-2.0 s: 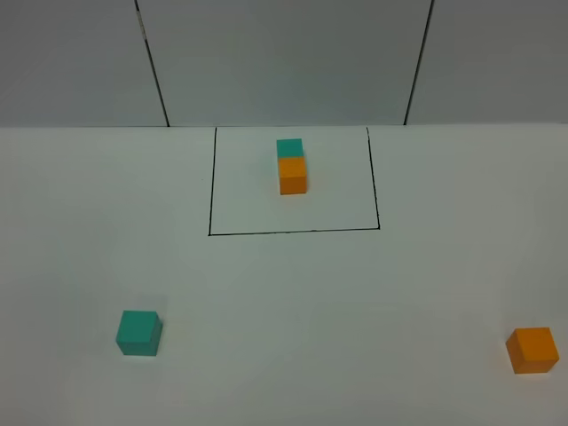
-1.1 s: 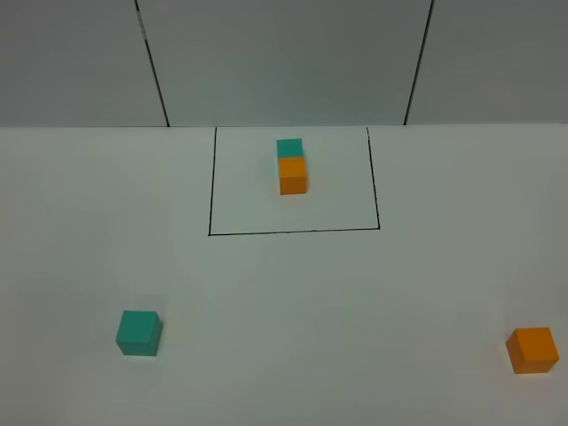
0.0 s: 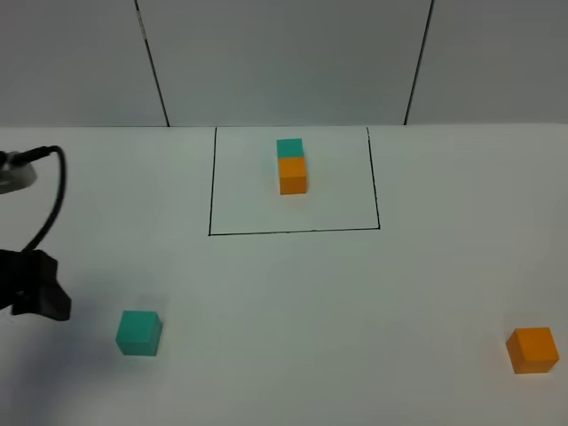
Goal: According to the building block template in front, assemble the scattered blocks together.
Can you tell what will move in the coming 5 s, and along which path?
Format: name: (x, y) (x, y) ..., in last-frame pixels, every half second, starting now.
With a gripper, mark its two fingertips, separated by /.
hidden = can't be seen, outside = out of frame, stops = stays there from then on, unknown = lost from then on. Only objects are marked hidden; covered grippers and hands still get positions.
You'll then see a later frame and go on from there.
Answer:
teal cube: (139, 333) (139, 333) (139, 333) (139, 333) (139, 333) (135, 330) hidden (259, 246) (286, 262) (289, 268) (286, 283)
left gripper: (0, 311)/(65, 317) (54, 318)/(128, 321) (76, 325)/(146, 326) (101, 330)/(167, 333) (106, 345)/(165, 348) (113, 344)/(154, 346) (148, 271)/(181, 279) (226, 255)/(237, 280) (278, 267)/(274, 300) (280, 272)/(274, 305) (280, 285)/(274, 316)

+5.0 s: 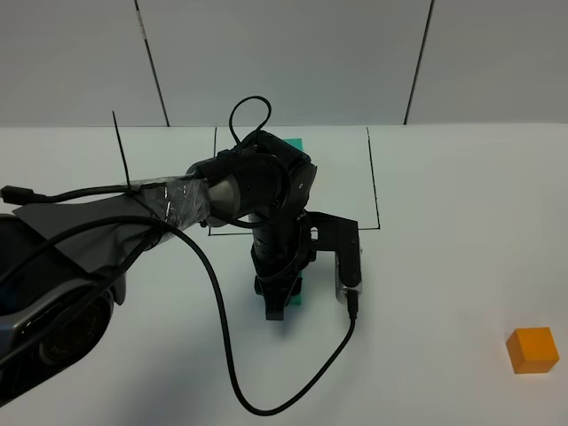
left gripper: (280, 286)/(274, 317) (281, 284)/(278, 317) (279, 272)/(279, 314) (273, 249)/(276, 300) (256, 226)/(266, 272) (190, 196)/(216, 224) (114, 172)/(140, 185) outside outside outside outside

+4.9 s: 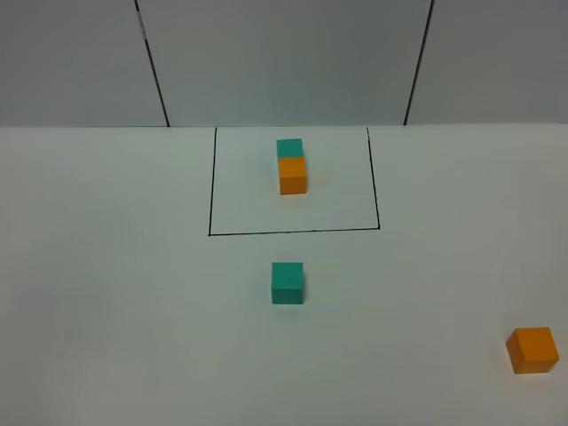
right gripper: outside outside outside outside outside outside outside (521, 359)/(566, 357) (492, 348)/(566, 346) (489, 351)/(565, 350) (509, 356)/(564, 354)

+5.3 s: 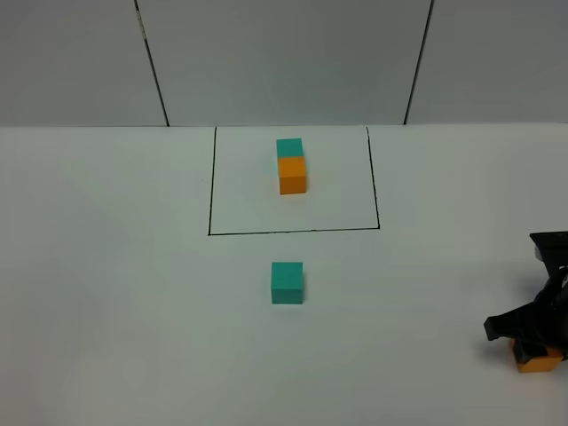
orange cube: (536, 350) (487, 296) (429, 267) (380, 264) (347, 277) (333, 282) (326, 282) (325, 283) (322, 283) stops
right gripper: (520, 359)/(563, 357) (479, 321)/(506, 303) (432, 298)/(439, 268) (389, 291)/(384, 258) (355, 300)/(354, 269) (342, 304)/(343, 273) (336, 304)/(337, 273) (334, 305)/(336, 274) (332, 305)/(334, 274) stops

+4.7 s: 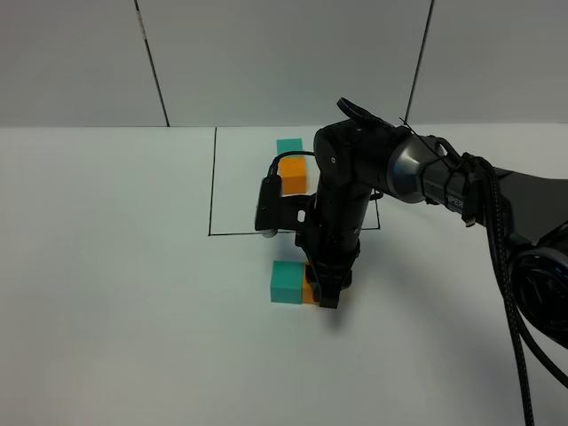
right gripper: (328, 306)/(331, 275) (329, 308)/(331, 277) (329, 310)/(330, 277) (318, 268)/(334, 229) (393, 234)/(394, 202) (451, 244)/(437, 218) (436, 263)/(433, 230) (375, 277)/(382, 230) (314, 306)/(315, 248) (304, 317)/(308, 264) (301, 315)/(307, 278)

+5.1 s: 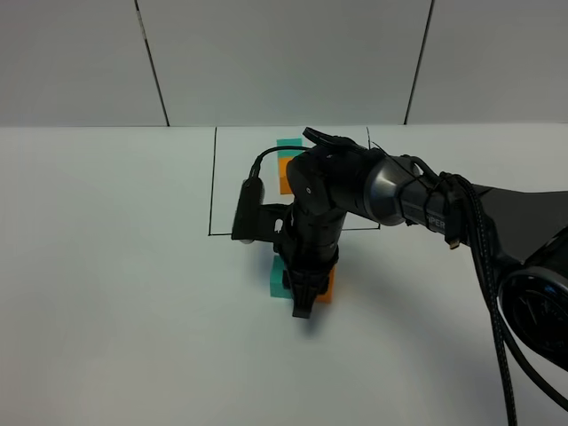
teal cube: (287, 278) hidden hidden hidden hidden hidden hidden (299, 263) stops
orange cube: (318, 281) (301, 276) (303, 268) (304, 287) stops
right gripper: (301, 315)/(307, 280) (280, 272)/(316, 263) (284, 259)/(323, 262) (285, 280)/(323, 280) (283, 284)/(321, 284) (283, 284)/(320, 284) (265, 287)/(335, 285) (268, 274)/(348, 263) (329, 258)/(404, 233) (435, 227)/(516, 218) (498, 225)/(564, 223)

